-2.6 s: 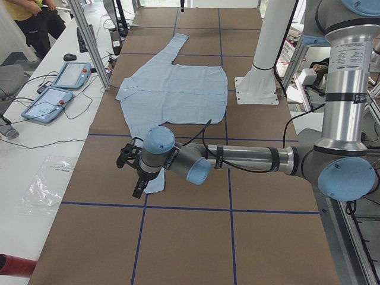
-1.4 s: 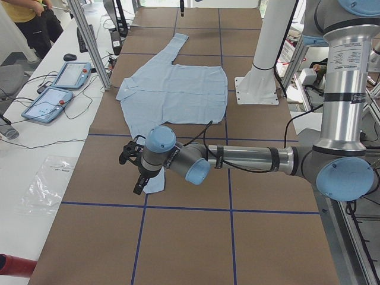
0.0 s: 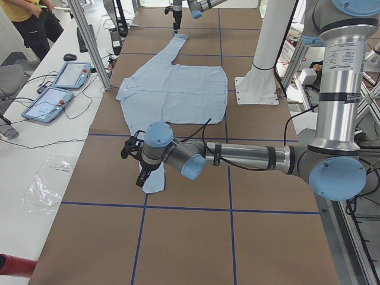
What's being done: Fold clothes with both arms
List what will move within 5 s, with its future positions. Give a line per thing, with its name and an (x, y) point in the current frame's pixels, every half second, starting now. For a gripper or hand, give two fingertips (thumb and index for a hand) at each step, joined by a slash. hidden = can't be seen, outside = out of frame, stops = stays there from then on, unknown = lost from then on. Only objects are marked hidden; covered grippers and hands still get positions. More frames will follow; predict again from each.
hand on the left: (41, 11)/(39, 17) (53, 4)/(51, 8) outside outside outside outside outside outside outside outside outside
robot's right gripper: (177, 35)/(179, 31) (177, 36)/(179, 32) (176, 37)/(178, 33) (176, 37)/(178, 34) (177, 36)/(178, 36) (175, 36)/(175, 36) (171, 43)/(172, 43) (159, 60)/(159, 60) (151, 81)/(151, 81) (151, 90)/(151, 90) (149, 92)/(155, 90)

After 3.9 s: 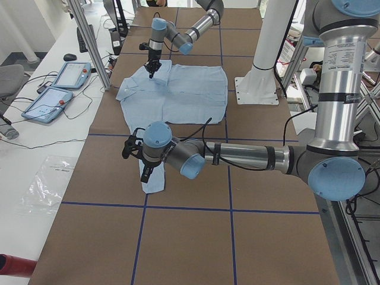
robot's left gripper: (146, 178)/(153, 159) (146, 177)/(153, 159) (146, 178)/(154, 160) (145, 186)/(151, 168) (145, 187)/(149, 170) (148, 189)/(152, 174) (148, 193)/(151, 179) (148, 193)/(151, 182) (146, 185)/(146, 184) (138, 163)/(138, 163) (148, 120)/(148, 120)
robot's right gripper: (151, 79)/(151, 79) (151, 89)/(151, 89) (150, 92)/(155, 91) (147, 88)/(158, 86) (149, 81)/(159, 80) (150, 79)/(160, 78) (150, 78)/(160, 78) (150, 78)/(160, 78) (150, 79)/(160, 78) (150, 76)/(160, 76) (153, 67)/(162, 65)

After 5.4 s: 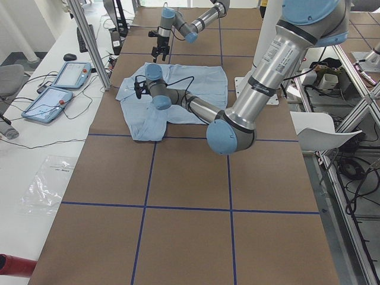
robot's left gripper: (160, 86)/(160, 86) (166, 73)/(166, 73) (168, 72)/(167, 67) (173, 71)/(170, 59) (180, 77)/(177, 63) (180, 82)/(177, 68) (180, 86)/(176, 72) stops
robot's right gripper: (157, 61)/(164, 59) (160, 56)/(168, 54) (161, 55)/(168, 53) (167, 61)/(174, 59) (187, 67)/(193, 64) (206, 71)/(211, 66) (213, 71)/(218, 67) (215, 71)/(219, 67) stops

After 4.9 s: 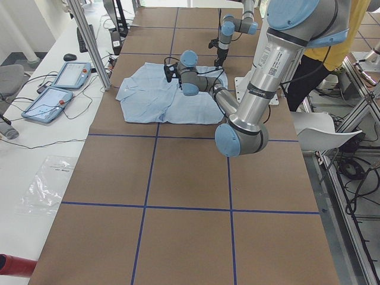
light blue long-sleeved shirt: (172, 94) (172, 94) (172, 94) (172, 94) (172, 94) (172, 94) (172, 94) (172, 93) (170, 93) (167, 93) (164, 93)
robot's left gripper: (180, 87)/(176, 73) (180, 87)/(176, 74) (188, 100)/(184, 87) (204, 114)/(200, 102) (211, 122)/(207, 111) (218, 125)/(213, 115) (217, 123)/(216, 120) (219, 113)/(219, 113) (225, 94)/(225, 94) (207, 89)/(207, 89) (176, 93)/(176, 92)
robot's right gripper: (217, 70)/(220, 67) (219, 69)/(219, 69) (219, 68)/(219, 67) (220, 67)/(220, 67) (220, 68)/(220, 68) (220, 68)/(220, 68) (220, 68)/(220, 68) (219, 66)/(219, 66) (219, 55)/(219, 54) (209, 48)/(209, 48) (188, 48)/(188, 48)

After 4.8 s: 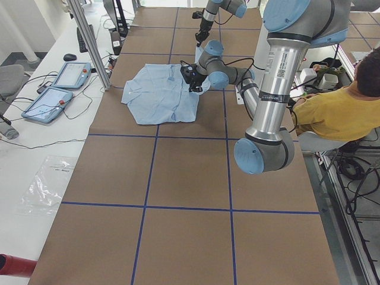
light blue long-sleeved shirt: (166, 93) (162, 93) (158, 94) (155, 94) stops
robot's left gripper: (190, 91)/(190, 91) (165, 95)/(164, 95) (149, 107)/(149, 107) (143, 116)/(143, 116) (141, 118)/(141, 118) (139, 118)/(139, 118) (136, 119)/(136, 117) (133, 119)/(130, 113) stops
robot's right gripper: (198, 48)/(198, 48) (177, 50)/(177, 50) (160, 57)/(160, 57) (150, 61)/(150, 61) (148, 63)/(148, 63) (148, 64)/(148, 64) (146, 64)/(150, 63) (158, 61)/(166, 58) (170, 65)/(178, 61) (174, 66)/(180, 63) (182, 63)/(182, 63)

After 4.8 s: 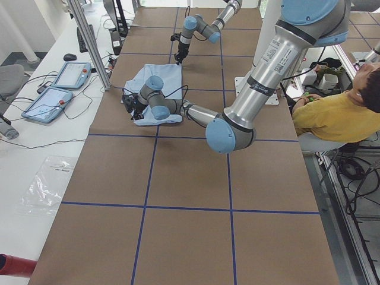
light blue long-sleeved shirt: (154, 95) (154, 95) (154, 95) (154, 95) (154, 95) (155, 95) (158, 93) (178, 86) (198, 80) (212, 76) (211, 76)
robot's left gripper: (132, 119)/(130, 113) (132, 119)/(130, 113) (132, 119)/(130, 113) (132, 119)/(130, 113) (132, 119)/(130, 113) (133, 120)/(130, 113) (133, 119)/(130, 113) (133, 117)/(131, 111) (149, 109)/(147, 102) (189, 99)/(185, 92) (204, 102)/(199, 95)
robot's right gripper: (178, 65)/(180, 64) (187, 60)/(187, 60) (188, 62)/(189, 61) (178, 65)/(183, 63) (176, 67)/(181, 65) (179, 66)/(179, 66) (191, 60)/(191, 60) (227, 60)/(227, 60) (249, 61)/(249, 61) (249, 63)/(251, 60) (217, 61)/(224, 58)

